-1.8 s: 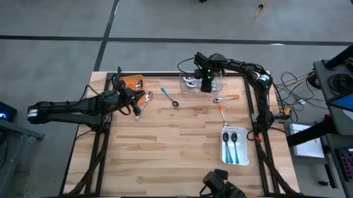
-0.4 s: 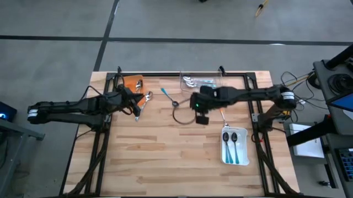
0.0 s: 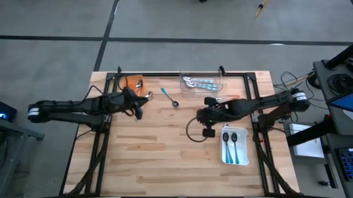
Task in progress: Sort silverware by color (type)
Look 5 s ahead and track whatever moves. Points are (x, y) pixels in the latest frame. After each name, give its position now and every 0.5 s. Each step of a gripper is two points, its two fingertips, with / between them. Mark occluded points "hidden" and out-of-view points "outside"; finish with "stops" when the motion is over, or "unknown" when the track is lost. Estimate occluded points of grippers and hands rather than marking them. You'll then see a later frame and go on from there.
robot's left gripper: (148, 98)/(148, 99) (157, 102)/(157, 103) (163, 105)/(163, 105) (168, 107)/(168, 108) (168, 99)/(168, 100) (169, 97)/(169, 98) (170, 94)/(170, 97) (172, 93)/(171, 98) (172, 93)/(171, 98) (171, 94)/(170, 100) (171, 96)/(171, 102)

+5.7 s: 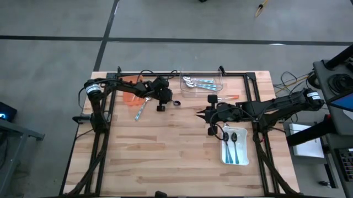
dark spoon with teal handle: (169, 100) (171, 102) (173, 103) (174, 102) (175, 104) (175, 104) (176, 103) (181, 107) (187, 111) (190, 114) (187, 116)
robot's left gripper: (171, 99)/(171, 100) (171, 101)/(171, 101) (173, 104)/(173, 104) (173, 99)/(173, 99) (174, 104)/(174, 104) (174, 104)/(174, 104) (177, 103)/(177, 103) (177, 103)/(177, 103) (178, 107)/(179, 108) (183, 114)/(184, 119) (185, 111)/(185, 117)
robot's right gripper: (197, 115)/(197, 113) (197, 115)/(197, 114) (196, 115)/(196, 113) (194, 105)/(195, 104) (188, 101)/(190, 100) (182, 100)/(186, 98) (180, 99)/(183, 97) (181, 97)/(181, 97) (183, 101)/(183, 101) (191, 111)/(191, 111) (188, 115)/(188, 115)

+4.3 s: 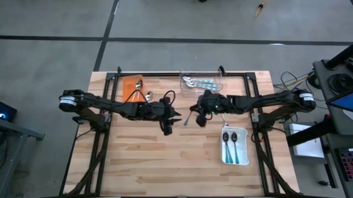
dark spoon with teal handle: (190, 114) (188, 115) (186, 117) (184, 117) (184, 117) (184, 117) (184, 117) (183, 116) (178, 108) (176, 103) (176, 103)
robot's left gripper: (181, 115)/(181, 119) (184, 112)/(185, 118) (185, 112)/(185, 118) (180, 116)/(181, 122) (178, 117)/(179, 122) (186, 118)/(187, 123) (186, 120)/(186, 121) (186, 117)/(186, 117) (180, 106)/(180, 106) (177, 101)/(177, 101) (177, 100)/(177, 100)
robot's right gripper: (190, 108)/(190, 108) (191, 113)/(191, 113) (185, 116)/(185, 116) (181, 117)/(181, 117) (181, 116)/(181, 116) (181, 116)/(181, 116) (181, 116)/(181, 116) (180, 116)/(181, 109) (187, 111)/(188, 105) (181, 109)/(184, 103) (174, 106)/(177, 101)

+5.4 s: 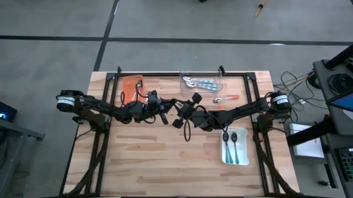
dark spoon with teal handle: (176, 103) (177, 103) (178, 102) (185, 106) (196, 120) (208, 130) (220, 136) (230, 141) (235, 145) (233, 147) (231, 148)
robot's left gripper: (177, 100)/(177, 100) (177, 100)/(177, 100) (176, 100)/(177, 103) (169, 96)/(171, 102) (165, 94)/(168, 100) stops
robot's right gripper: (174, 102)/(176, 99) (175, 101)/(175, 101) (178, 100)/(178, 100) (185, 102)/(185, 102) (193, 117)/(193, 117) (204, 128)/(204, 128) (217, 132)/(217, 132) (231, 138)/(231, 138) (236, 142)/(236, 142) (232, 144)/(232, 144) (232, 144)/(232, 144)

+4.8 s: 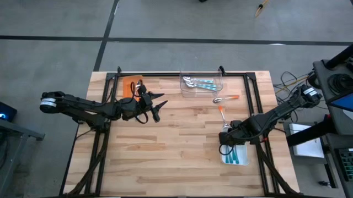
robot's left gripper: (165, 95)/(167, 100) (165, 95)/(167, 100) (165, 95)/(167, 100) (165, 95)/(167, 100) (165, 95)/(167, 100) (165, 95)/(167, 100) (165, 95)/(167, 100) (165, 95)/(167, 100) (165, 95)/(167, 100) (163, 100)/(166, 105) (153, 113)/(156, 118)
robot's right gripper: (232, 144)/(232, 144) (231, 145)/(231, 145) (230, 146)/(230, 146) (229, 147)/(229, 147) (228, 148)/(228, 148) (228, 148)/(228, 148) (228, 148)/(230, 148) (228, 148)/(231, 148) (226, 141)/(227, 141) (217, 130)/(218, 130) (215, 117)/(216, 116)

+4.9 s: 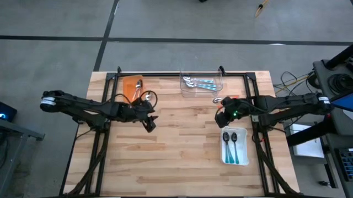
robot's left gripper: (155, 112)/(158, 116) (147, 117)/(150, 121) (137, 118)/(141, 121) (137, 117)/(141, 120) (137, 115)/(141, 118) (136, 115)/(140, 119) (137, 115)/(140, 119) (139, 116)/(141, 119) (141, 118)/(142, 120) (136, 113)/(138, 115) (140, 117)/(141, 120)
robot's right gripper: (215, 119)/(216, 119) (210, 108)/(211, 106) (206, 99)/(207, 97) (207, 93)/(208, 92) stops

